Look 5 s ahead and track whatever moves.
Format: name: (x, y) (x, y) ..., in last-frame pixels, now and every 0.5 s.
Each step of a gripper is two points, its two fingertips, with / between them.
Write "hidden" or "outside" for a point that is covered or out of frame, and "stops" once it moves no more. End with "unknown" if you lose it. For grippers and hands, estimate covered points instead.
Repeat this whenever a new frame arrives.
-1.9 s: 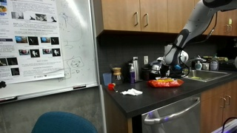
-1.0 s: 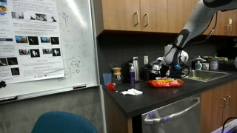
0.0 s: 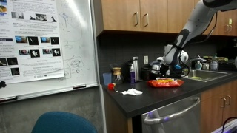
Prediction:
small white packet: (161, 79) (161, 79) (161, 79) (161, 79) (162, 79) (162, 79) (167, 79) stops
gripper: (161, 78)/(162, 80) (161, 78)/(162, 80) (161, 78)/(162, 80) (161, 78)/(162, 80) (161, 78)/(162, 80) (160, 77)/(162, 80) (162, 76)/(166, 81) (165, 77)/(169, 81) stops

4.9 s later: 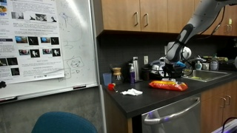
gripper: (165, 77)/(169, 81) (165, 77)/(169, 81) (167, 76)/(171, 81) (173, 73)/(178, 77) (178, 70)/(181, 73) (178, 71)/(181, 74) (179, 74)/(180, 77) (181, 74)/(179, 77) (176, 70)/(171, 73) (175, 70)/(169, 74) (176, 71)/(170, 74)

